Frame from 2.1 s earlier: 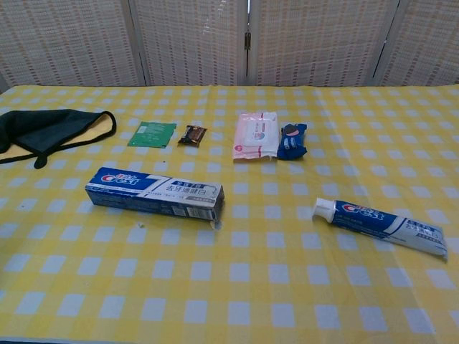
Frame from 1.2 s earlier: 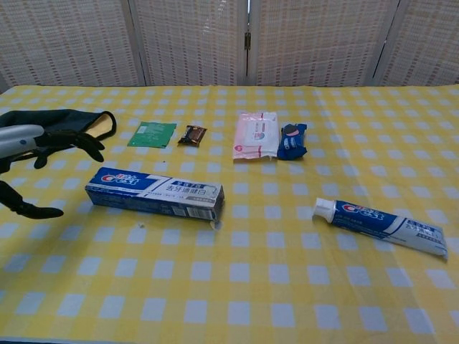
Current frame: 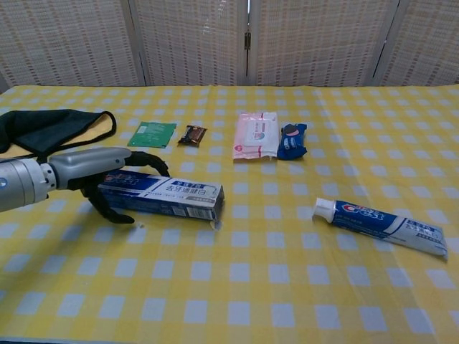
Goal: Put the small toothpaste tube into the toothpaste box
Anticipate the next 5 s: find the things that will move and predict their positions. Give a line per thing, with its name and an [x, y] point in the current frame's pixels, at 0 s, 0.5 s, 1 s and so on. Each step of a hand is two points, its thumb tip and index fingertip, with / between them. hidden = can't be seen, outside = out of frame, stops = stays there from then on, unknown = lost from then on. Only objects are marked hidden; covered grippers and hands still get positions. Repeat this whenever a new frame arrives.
blue and white toothpaste box: [155, 193] [141, 198] [123, 186] [104, 175] [89, 170] [76, 165] [70, 163] [70, 162] [79, 154] [101, 138] [127, 121]
toothpaste tube with white cap: [380, 226] [380, 226] [380, 226] [380, 226] [380, 226] [379, 226] [376, 225] [365, 208] [351, 144] [331, 42] [286, 1]
left robot hand: [133, 221]/[169, 178] [131, 217]/[152, 181] [117, 207]/[138, 168] [99, 198]/[120, 155] [85, 192]/[106, 149] [74, 187]/[95, 143] [69, 184]/[91, 140] [69, 183]/[90, 138] [76, 175]/[95, 129] [100, 164]/[112, 113] [126, 150]/[130, 100]
right robot hand: outside outside [456, 229]/[438, 181] [428, 234]/[398, 196] [381, 229]/[360, 199] [355, 229]/[339, 204] [347, 225]/[336, 204] [340, 204]/[335, 180] [342, 125]/[345, 104] [349, 10]/[351, 0] outside

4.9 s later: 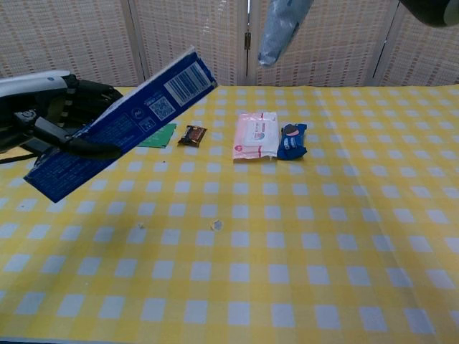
blue and white toothpaste box: [122, 125] [145, 115] [163, 116] [169, 97] [168, 82] [163, 65] [162, 57] [173, 61] [165, 50] [141, 29] [98, 10]
toothpaste tube with white cap: [294, 1] [266, 0] [256, 0] [255, 0] [260, 0] [263, 0] [264, 0] hidden hidden hidden hidden
left robot hand: [120, 152]/[126, 102] [144, 146]/[143, 96] [161, 147]/[157, 97] [168, 130]/[159, 81] [166, 113]/[154, 68] [161, 95]/[147, 52] [161, 84]/[146, 42] [170, 87]/[156, 44] [164, 76]/[149, 32] [144, 47]/[135, 16] [111, 8]/[115, 3]
right robot hand: outside outside outside outside outside [316, 0]/[308, 0] [300, 0]/[290, 0] [280, 0]/[269, 0] [275, 0]/[251, 0] [287, 0]/[254, 0] [323, 0]/[287, 0]

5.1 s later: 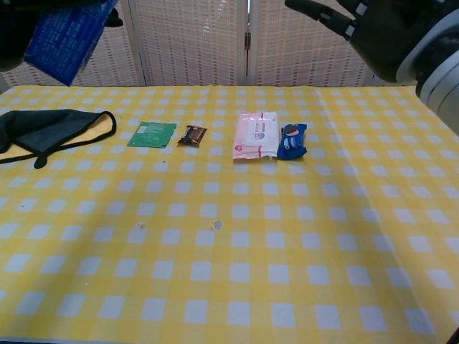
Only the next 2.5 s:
blue and white toothpaste box: [89, 6] [88, 16] [115, 100] [119, 202] [131, 235] [139, 242]
left robot hand: [104, 0]/[111, 0] [104, 8]/[116, 5] [111, 130]/[108, 77] [107, 223]/[118, 180] [117, 251]/[127, 211] [120, 252]/[143, 194]
right robot hand: [330, 0]/[294, 0] [373, 0]/[345, 0] [376, 7]/[359, 0] [410, 138]/[380, 59] [455, 173]/[420, 92] [458, 175]/[423, 96]

